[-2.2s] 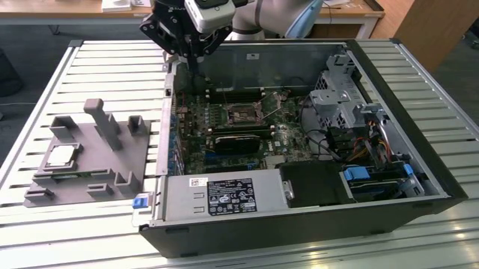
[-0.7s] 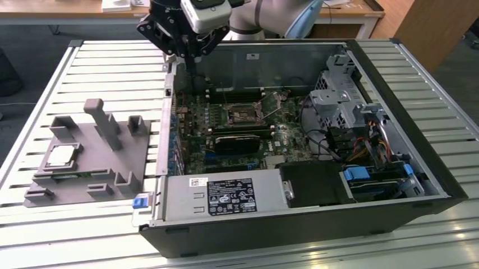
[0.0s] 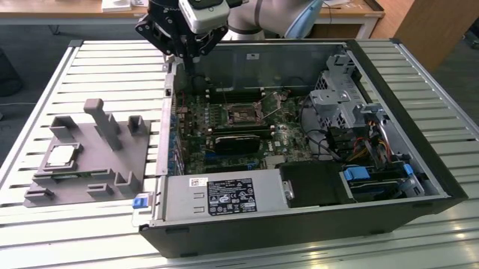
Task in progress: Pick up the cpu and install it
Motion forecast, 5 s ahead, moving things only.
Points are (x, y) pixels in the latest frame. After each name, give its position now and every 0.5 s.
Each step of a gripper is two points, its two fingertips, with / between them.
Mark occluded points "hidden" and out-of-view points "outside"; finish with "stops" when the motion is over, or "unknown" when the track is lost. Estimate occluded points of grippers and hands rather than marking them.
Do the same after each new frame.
gripper: (192, 83)/(192, 83) (191, 83)/(191, 83) (190, 83)/(190, 83) (189, 83)/(189, 83) (188, 83)/(188, 83) (186, 84)/(186, 84) (184, 84)/(184, 84) (183, 84)/(182, 84) (181, 84)/(181, 84) stops

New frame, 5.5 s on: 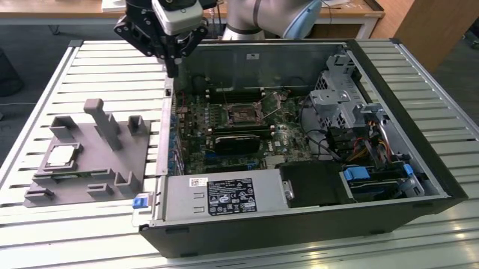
gripper: (176, 84)/(175, 84) (174, 85)/(174, 85) (173, 85)/(172, 85) (171, 85)/(170, 85) (169, 85)/(168, 85) (167, 85)/(166, 85) (165, 86)/(164, 86) (162, 86)/(162, 86) (159, 86)/(158, 86) (154, 86)/(153, 86) (149, 87)/(149, 87)

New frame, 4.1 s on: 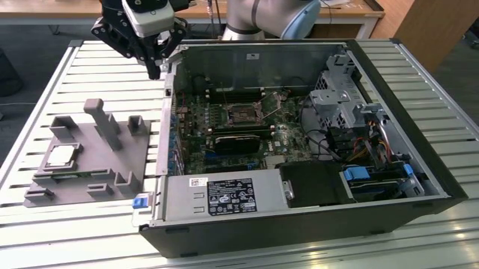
gripper: (158, 86)/(157, 86) (153, 87)/(152, 87) (149, 87)/(148, 87) (144, 87)/(144, 87) (141, 88)/(140, 88) (137, 88)/(137, 88) (135, 88)/(134, 88) (132, 89)/(132, 89) (126, 89)/(126, 89) (120, 89)/(119, 89) (114, 90)/(113, 90)

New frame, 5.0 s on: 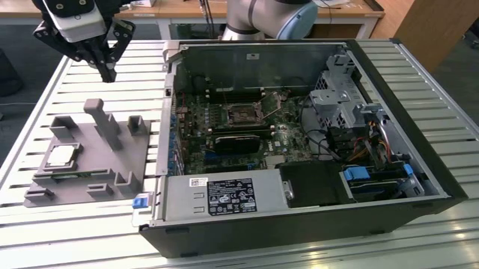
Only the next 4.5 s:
gripper: (114, 90)/(113, 90) (108, 90)/(108, 90) (100, 91)/(99, 91) (91, 92)/(91, 92) (83, 92)/(83, 92) (72, 93)/(72, 93) (59, 93)/(59, 93) (48, 94)/(47, 94) (36, 94)/(36, 94) (24, 95)/(23, 95)

